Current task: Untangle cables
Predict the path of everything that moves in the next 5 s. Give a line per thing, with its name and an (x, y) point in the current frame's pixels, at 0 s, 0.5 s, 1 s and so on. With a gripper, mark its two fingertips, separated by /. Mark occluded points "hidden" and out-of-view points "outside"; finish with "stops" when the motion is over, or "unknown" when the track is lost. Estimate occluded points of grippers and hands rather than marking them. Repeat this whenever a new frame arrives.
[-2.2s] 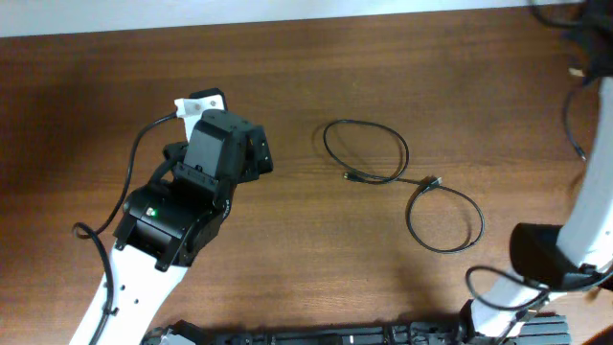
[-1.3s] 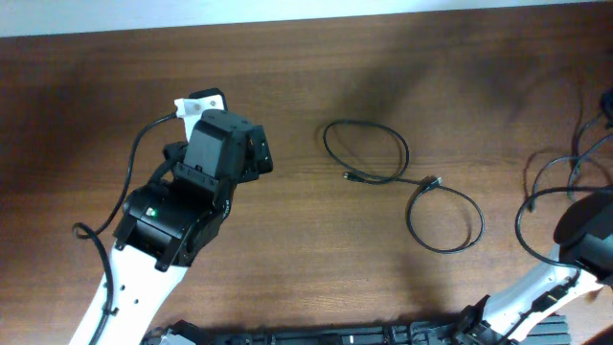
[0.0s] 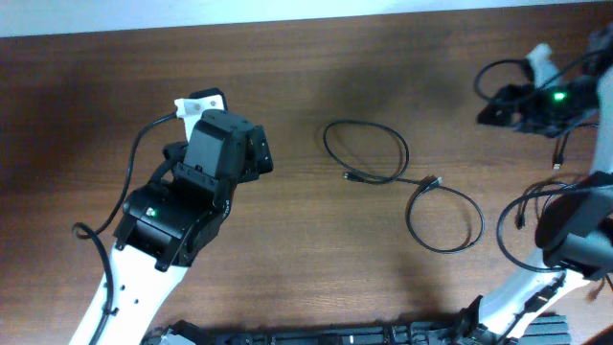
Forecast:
black cable with two loops: (404, 186) (404, 186) (402, 187) (402, 187) (393, 193) (457, 139) (522, 85) (571, 62) (589, 86) (579, 106) (556, 113)
robot's right gripper: (477, 120)/(510, 127) (422, 180)/(454, 180) (403, 187)/(433, 187) (411, 192)/(444, 187) (423, 210)/(423, 210) (437, 128)/(437, 128) outside outside outside outside (598, 36)/outside

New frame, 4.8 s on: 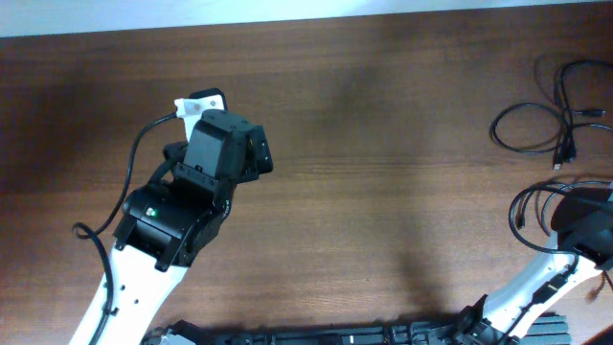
robot's left gripper: (197, 145)/(255, 133) (197, 145)/(255, 133) (197, 145)/(255, 133) (197, 145)/(255, 133) (196, 149)/(253, 137) (197, 156)/(255, 152) (192, 162)/(247, 172) (174, 191)/(227, 195) (174, 201)/(225, 202) stops
robot's right gripper: outside (546, 42)/(591, 72) (435, 57)/(492, 60) (410, 62)/(467, 59) stops

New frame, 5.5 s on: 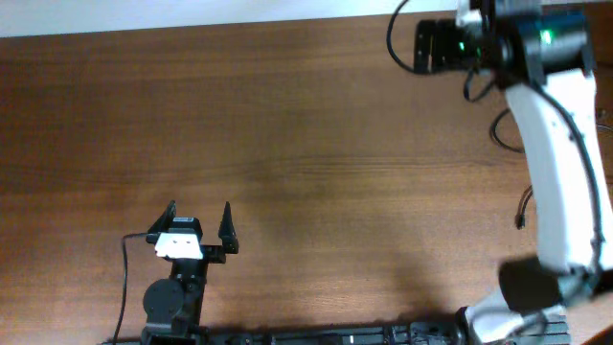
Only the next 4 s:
robot's right gripper: (420, 48)/(479, 48) (416, 113)/(467, 113) (430, 155)/(481, 153) (427, 185)/(475, 183) (436, 185)/(487, 185) stops

